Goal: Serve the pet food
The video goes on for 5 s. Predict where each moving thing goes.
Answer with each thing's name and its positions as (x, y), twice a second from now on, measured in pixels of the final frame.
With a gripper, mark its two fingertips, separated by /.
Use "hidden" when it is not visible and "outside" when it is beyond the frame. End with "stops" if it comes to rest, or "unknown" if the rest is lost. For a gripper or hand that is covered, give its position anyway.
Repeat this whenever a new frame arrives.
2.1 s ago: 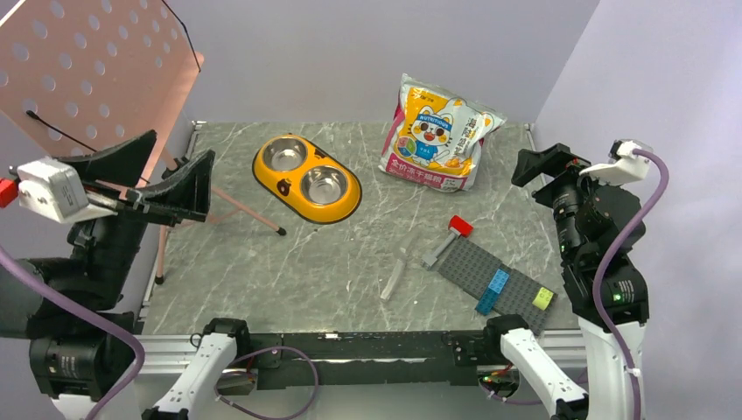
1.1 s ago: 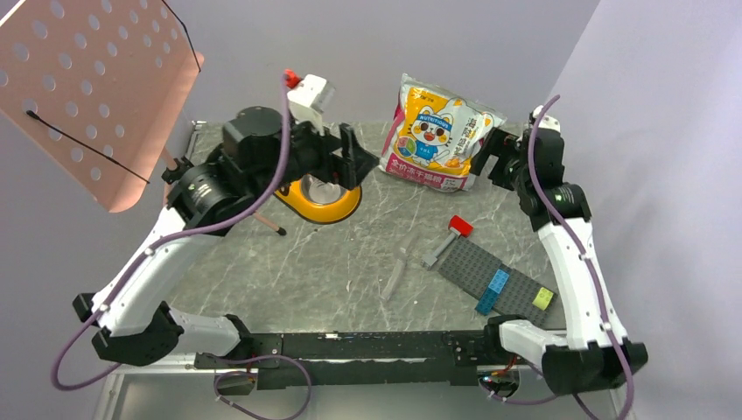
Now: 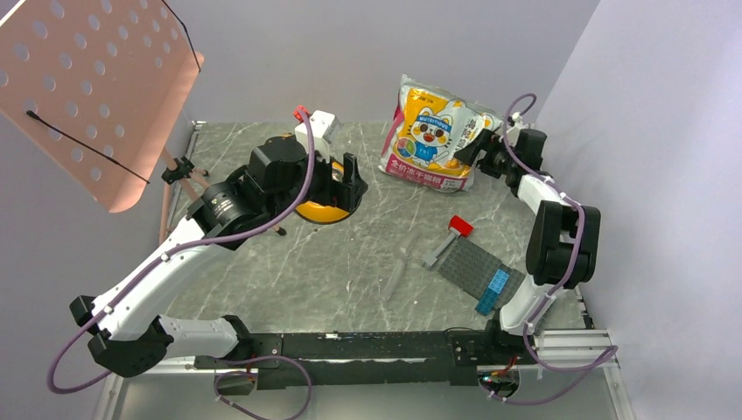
cat food bag: (437, 137) (423, 137) (409, 138) (398, 139) (395, 148) (393, 160) (393, 175) (393, 184) stops
robot's left gripper: (330, 172)/(366, 185) (329, 171)/(364, 178) (340, 182)/(366, 175) (359, 178)/(382, 169) (361, 172)/(380, 161) (377, 138)/(392, 126) (372, 149)/(390, 143) (388, 150)/(405, 146) (405, 146)/(415, 143) stops
robot's right gripper: (453, 155)/(471, 163) (389, 179)/(412, 181) (400, 172)/(428, 174) (425, 130)/(447, 135) (411, 151)/(411, 150) (403, 174)/(404, 174) (401, 189)/(401, 189) (396, 199)/(410, 200) (436, 156)/(442, 158) (430, 148)/(432, 148) (417, 150)/(419, 151)

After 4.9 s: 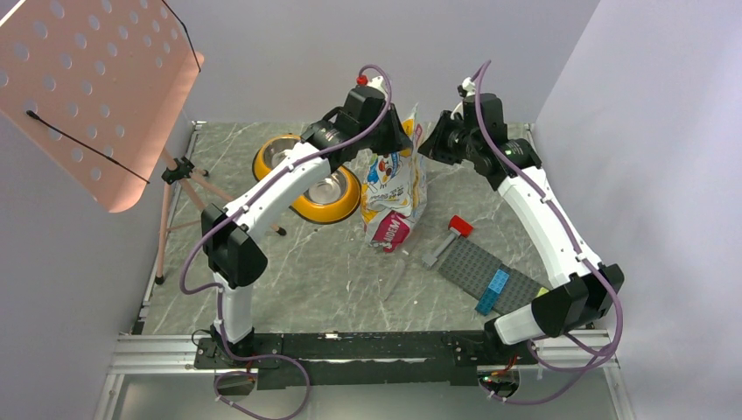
robot's right gripper: (419, 150)/(420, 150) (413, 147)/(417, 148) (412, 142)/(419, 144) (419, 158)/(419, 158) (422, 126)/(433, 130) (421, 146)/(434, 153) (417, 146)/(428, 153) (419, 152)/(420, 153) stops

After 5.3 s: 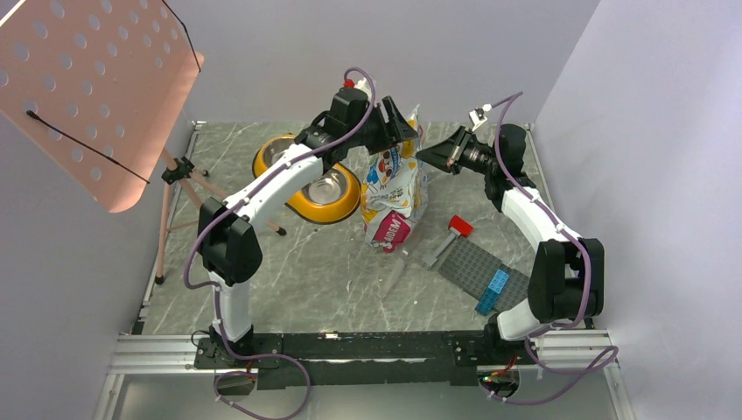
robot's left gripper: (398, 144)/(417, 135) (407, 141)/(417, 136) (417, 140)/(417, 140) (416, 140)/(416, 140) (415, 140)/(415, 140) (410, 140)/(410, 140) (402, 145)/(402, 145) (392, 147)/(392, 147) (389, 146)/(389, 146) (393, 143)/(393, 143) (396, 145)/(396, 145)
robot's right gripper: (415, 155)/(415, 155) (415, 155)/(415, 155) (414, 155)/(414, 155) (411, 153)/(412, 155) (415, 149)/(416, 151) (413, 149)/(413, 149) (412, 151)/(412, 151) (405, 151)/(405, 151) (427, 147)/(427, 147) (408, 140)/(416, 143) (403, 145)/(405, 148)

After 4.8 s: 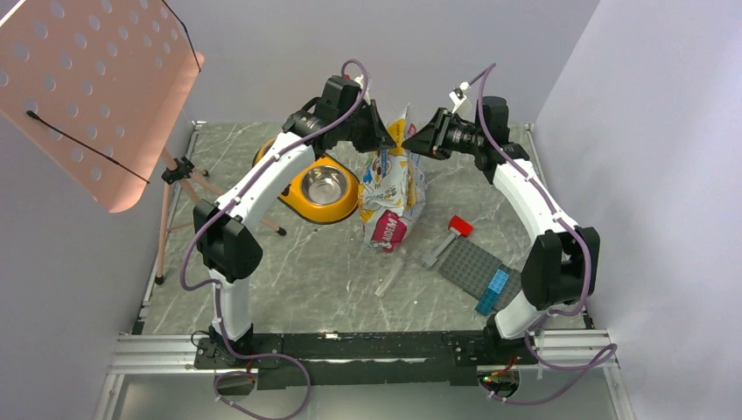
robot's left gripper: (396, 146)/(396, 146) (390, 145)/(405, 139) (405, 144)/(413, 141) (409, 142)/(409, 142) (404, 142)/(404, 142) (396, 150)/(396, 150) (396, 149)/(396, 149) (400, 141)/(400, 141) (398, 141)/(398, 141) (397, 139)/(397, 139) (383, 148)/(398, 146)
robot's right gripper: (401, 145)/(405, 148) (410, 149)/(415, 154) (426, 141)/(430, 145) (408, 145)/(412, 148) (407, 145)/(407, 145) (406, 150)/(406, 150) (424, 155)/(424, 155) (410, 136)/(428, 140) (404, 150)/(418, 153) (398, 197)/(406, 198) (399, 199)/(407, 200)

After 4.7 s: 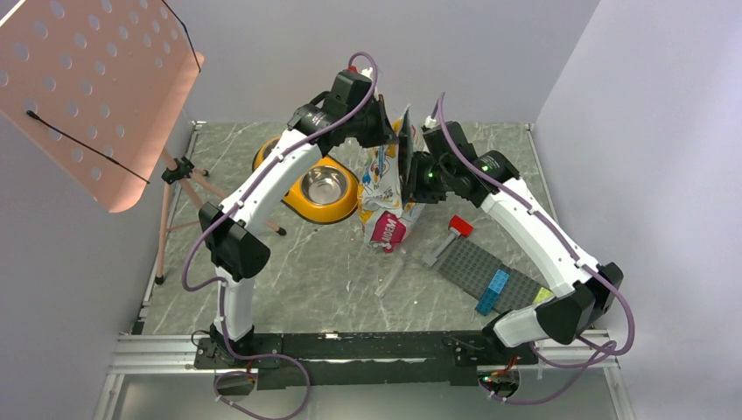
clear plastic scoop: (399, 263) (400, 265) (401, 266) (401, 266) (401, 266) (401, 266) (401, 266) (401, 266) (408, 269) (414, 271) (414, 271)
robot's left gripper: (397, 140)/(397, 140) (388, 154)/(411, 155) (390, 159)/(414, 160) (383, 155)/(412, 155) (385, 140)/(411, 138) (395, 154)/(401, 155) (395, 148)/(395, 148) (396, 149)/(396, 149) (387, 142)/(387, 142) (384, 148)/(384, 148) (341, 169)/(352, 166)
robot's right gripper: (401, 199)/(406, 199) (406, 191)/(415, 192) (417, 171)/(424, 172) (419, 166)/(419, 166) (415, 165)/(415, 165) (417, 164)/(417, 164) (421, 159)/(427, 160) (415, 157)/(442, 161) (434, 145)/(434, 145) (435, 139)/(435, 139) (391, 153)/(391, 153)

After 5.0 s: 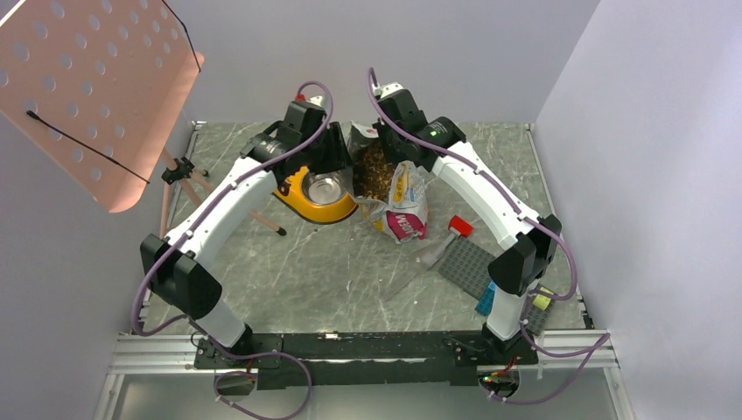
cat food bag: (390, 184) (386, 186) (394, 186) (402, 191) (399, 195) (394, 198) (395, 198) (401, 198) (404, 200) (405, 202) (410, 201)
clear plastic scoop: (414, 271) (414, 271) (414, 271) (412, 283) (412, 283) (412, 283) (412, 283) (412, 283) (413, 281) (398, 277) (345, 258)
robot's left gripper: (337, 167)/(352, 164) (317, 197)/(320, 196) (376, 196)/(376, 196) (345, 209)/(357, 201) (340, 199)/(363, 189) (337, 208)/(339, 208) (319, 235)/(334, 239) (374, 277)/(388, 294) (403, 281)/(417, 300) (391, 288)/(392, 289) (346, 284)/(346, 284)
robot's right gripper: (390, 154)/(390, 154) (387, 155)/(387, 155) (390, 157)/(390, 157) (395, 167)/(395, 167) (383, 175)/(383, 175) (398, 170)/(398, 170) (398, 172)/(398, 172) (411, 167)/(411, 167) (414, 171)/(414, 171) (417, 171)/(417, 171) (428, 172)/(428, 172)

